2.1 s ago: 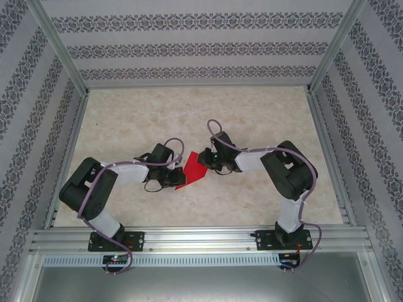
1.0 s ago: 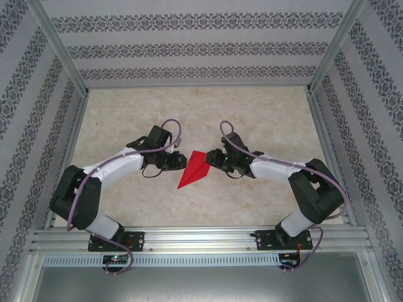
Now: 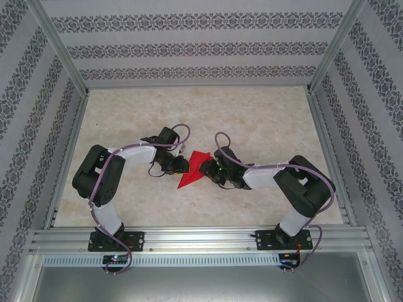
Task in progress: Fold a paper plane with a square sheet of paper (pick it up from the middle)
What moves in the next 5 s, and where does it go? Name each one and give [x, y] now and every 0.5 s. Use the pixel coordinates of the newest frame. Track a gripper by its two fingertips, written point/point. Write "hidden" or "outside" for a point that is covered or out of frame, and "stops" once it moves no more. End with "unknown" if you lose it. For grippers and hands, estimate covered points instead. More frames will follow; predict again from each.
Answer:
red folded paper: [195, 168] [194, 167] [207, 170] [223, 173] [240, 177] [230, 179] [221, 181] [215, 184] [212, 186] [209, 185] [205, 182]
robot's left gripper: [182, 173]/[187, 172] [183, 174]/[187, 173] [184, 174]/[186, 174] [176, 163]/[181, 162] [159, 159]/[165, 157] [148, 158]/[157, 155] [145, 161]/[155, 158] [146, 162]/[157, 159] [148, 168]/[159, 165] [150, 170]/[160, 167] [151, 172]/[161, 169]
robot's right gripper: [200, 170]/[205, 174] [195, 167]/[200, 171] [192, 165]/[195, 167] [204, 159]/[204, 159] [238, 166]/[239, 166] [230, 169]/[231, 169] [218, 175]/[219, 175] [212, 182]/[214, 181] [210, 184]/[212, 183] [208, 183]/[210, 182] [203, 180]/[206, 180]

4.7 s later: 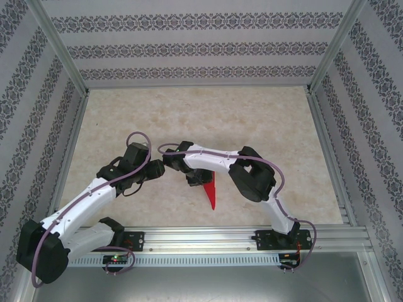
red folded paper: [209, 184] [203, 180] [198, 177] stops
robot's left gripper: [151, 171]/[161, 168] [150, 173]/[161, 170] [151, 175]/[163, 172] [153, 182]/[165, 181] [165, 185]/[176, 183] [173, 173]/[183, 170] [173, 167]/[183, 165] [172, 163]/[184, 159] [170, 169]/[183, 165] [173, 173]/[186, 168] [175, 175]/[187, 170]
robot's right gripper: [206, 182]/[209, 181] [198, 178]/[204, 177] [179, 170]/[198, 170] [194, 177]/[205, 178] [203, 179]/[204, 179] [208, 171]/[208, 171] [211, 174]/[214, 174] [202, 180]/[202, 180] [200, 180]/[200, 180] [198, 181]/[198, 181] [202, 184]/[202, 184]

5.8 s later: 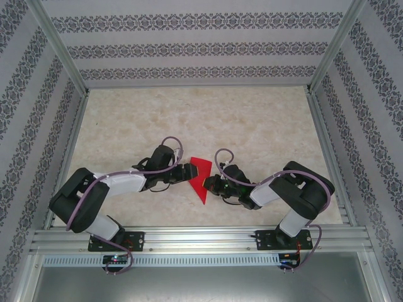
red folded paper: [199, 177] [199, 177] [200, 177] [200, 176] [197, 174] [193, 171] [191, 171] [191, 172] [191, 172] [188, 174] [190, 177]
robot's left gripper: [186, 177]/[197, 173] [181, 178]/[194, 174] [187, 180]/[198, 176] [195, 175]/[202, 172] [198, 174]/[200, 173] [191, 168]/[191, 168] [187, 171]/[187, 171] [186, 172]/[187, 172] [186, 173]/[186, 173] [179, 176]/[187, 172] [168, 171]/[180, 165]
robot's right gripper: [202, 185]/[202, 185] [203, 185]/[203, 185] [202, 185]/[203, 185] [202, 184]/[203, 185] [204, 184]/[207, 185] [203, 184]/[213, 183] [187, 191]/[197, 185] [186, 191]/[194, 186] [186, 187]/[189, 185] [189, 187]/[189, 187] [191, 191]/[191, 191]

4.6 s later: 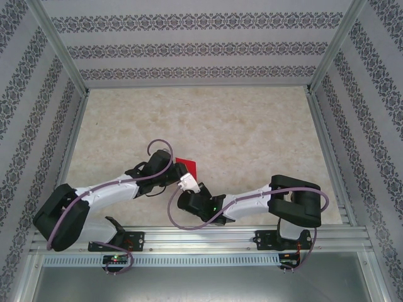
robot's left gripper: [175, 176]/[185, 171] [168, 171]/[180, 165] [170, 173]/[184, 166] [180, 177]/[188, 173] [184, 174]/[184, 174] [183, 174]/[183, 174] [183, 174]/[183, 174] [183, 174]/[183, 174] [172, 174]/[184, 168] [168, 171]/[180, 165] [169, 177]/[181, 172]

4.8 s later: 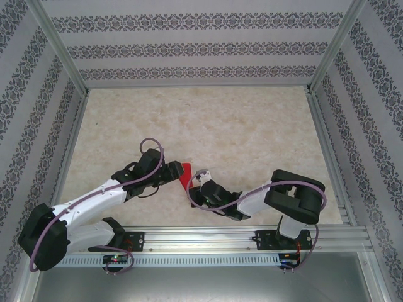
red folded paper: [187, 179] [187, 179] [188, 178] [190, 177] [191, 177] [193, 177] [193, 177] [194, 177] [195, 177] [197, 176] [199, 175]
robot's left gripper: [169, 175]/[181, 170] [170, 179]/[182, 174] [178, 178]/[188, 174] [187, 176]/[196, 172] [189, 177]/[198, 173] [190, 176]/[199, 172] [188, 171]/[198, 168] [190, 177]/[200, 174] [193, 176]/[202, 173] stops
robot's right gripper: [188, 191]/[188, 191] [187, 192]/[187, 192] [189, 190]/[189, 190] [189, 190]/[189, 190] [188, 189]/[190, 190] [192, 190]/[192, 190] [195, 190]/[195, 191] [195, 190]/[195, 190] [195, 189]/[196, 191] [191, 188]/[195, 191] [196, 191]/[203, 192]

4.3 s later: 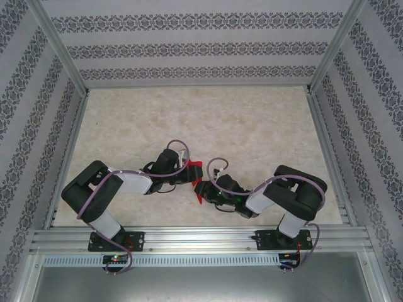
robot's left gripper: [193, 176]/[202, 173] [194, 174]/[203, 171] [194, 173]/[203, 170] [195, 173]/[204, 170] [194, 169]/[201, 166] [199, 168]/[202, 166] [194, 170]/[194, 170] [190, 170]/[190, 170] [189, 171]/[189, 171] [188, 172]/[188, 172] [183, 173]/[188, 170]
robot's right gripper: [194, 189]/[196, 191] [194, 189]/[200, 191] [191, 189]/[199, 188] [196, 190]/[205, 188] [205, 188]/[215, 185] [201, 192]/[210, 187] [196, 196]/[205, 190] [192, 199]/[200, 191] [187, 195]/[194, 189] [189, 192]/[192, 189] [192, 189]/[192, 189]

